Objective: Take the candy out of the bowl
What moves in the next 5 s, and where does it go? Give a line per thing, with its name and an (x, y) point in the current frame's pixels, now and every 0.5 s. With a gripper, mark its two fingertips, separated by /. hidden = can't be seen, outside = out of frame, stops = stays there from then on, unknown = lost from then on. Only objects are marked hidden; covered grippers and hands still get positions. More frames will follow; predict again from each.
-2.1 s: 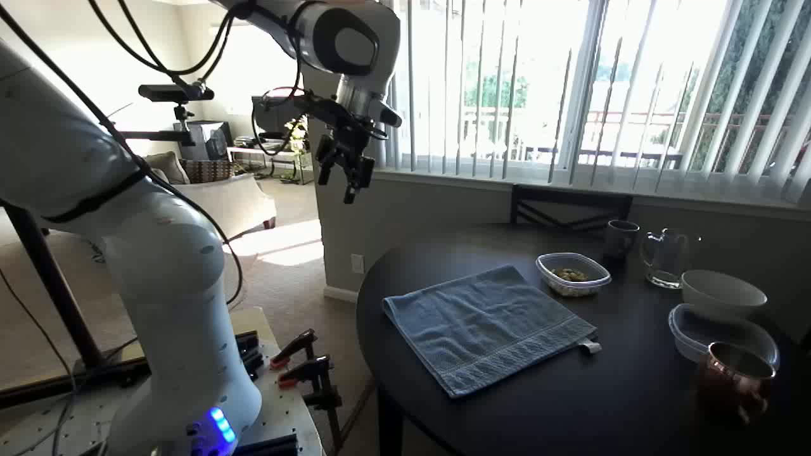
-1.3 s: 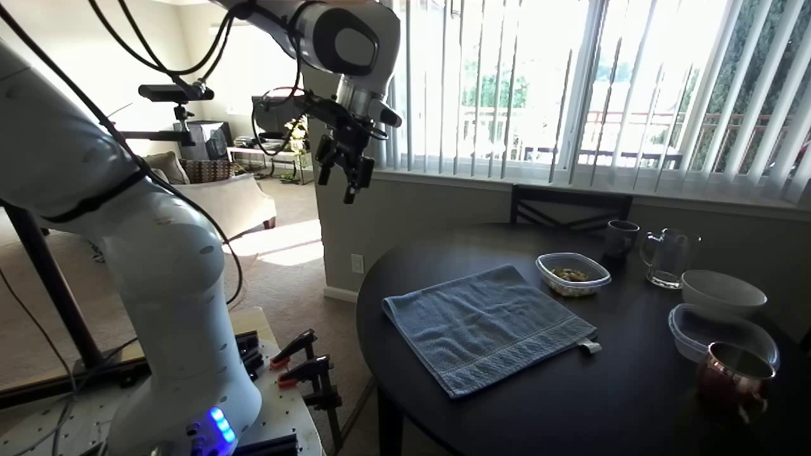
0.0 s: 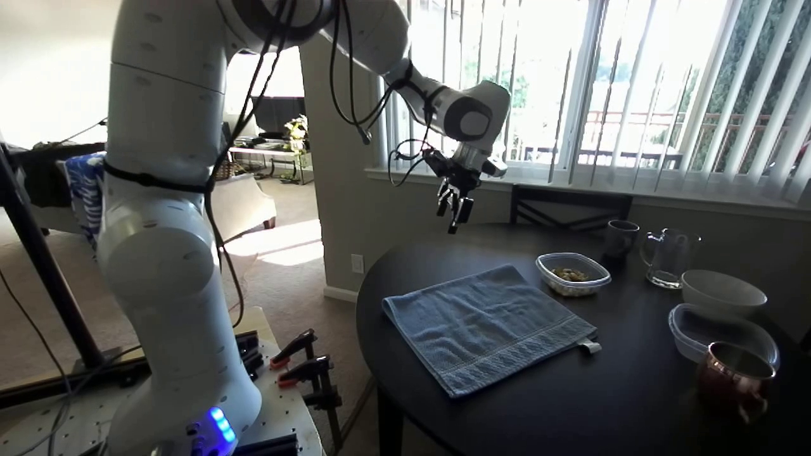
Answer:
gripper: (450, 233)/(439, 217) (476, 245)/(474, 228) (465, 235)/(464, 217) (465, 235)/(469, 219) (478, 240)/(491, 225) (504, 246)/(524, 232) (527, 262)/(554, 250) (514, 269)/(544, 263) (507, 270)/(536, 266) (515, 268)/(543, 262) (523, 269)/(552, 262)

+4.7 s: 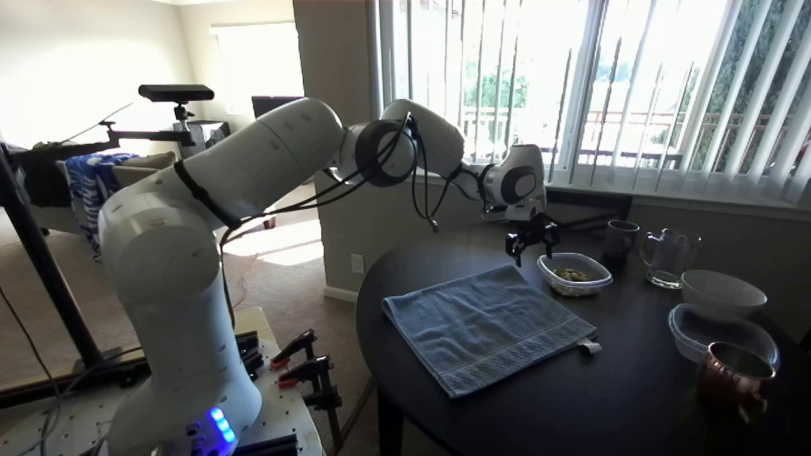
clear plastic bowl: (574, 274) (574, 274) (576, 272) (578, 271) (578, 269) (568, 267) (558, 264) (545, 262) (527, 262) (502, 262) (475, 257)
gold-wrapped candies: (573, 280) (573, 280) (574, 279) (576, 277) (576, 276) (567, 274) (557, 272) (543, 273) (523, 278) (496, 282) (472, 292)
gripper: (520, 266)/(549, 259) (524, 275)/(552, 269) (535, 275)/(551, 271) (545, 270)/(548, 269) (548, 266)/(550, 266) (545, 245)/(547, 245) (537, 241)/(539, 240) (525, 249)/(527, 249) (514, 244)/(516, 244) (485, 241)/(486, 242) (458, 226)/(459, 228)

